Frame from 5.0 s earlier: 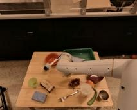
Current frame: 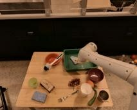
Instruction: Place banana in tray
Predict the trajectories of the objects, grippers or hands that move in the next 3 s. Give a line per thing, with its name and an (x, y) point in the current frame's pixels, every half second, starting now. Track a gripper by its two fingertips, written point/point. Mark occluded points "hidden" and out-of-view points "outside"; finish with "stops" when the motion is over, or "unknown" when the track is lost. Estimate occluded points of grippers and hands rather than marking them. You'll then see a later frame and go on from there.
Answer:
robot's right gripper: (79, 63)/(79, 60) (79, 61)/(79, 60) (79, 60)/(79, 60) (79, 60)/(79, 59) (79, 62)/(79, 56) (79, 65)/(78, 53) (79, 65)/(78, 53)

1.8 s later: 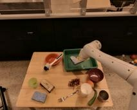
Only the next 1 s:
robot's right gripper: (79, 60)/(79, 57) (79, 64)/(78, 54) (79, 66)/(78, 53)

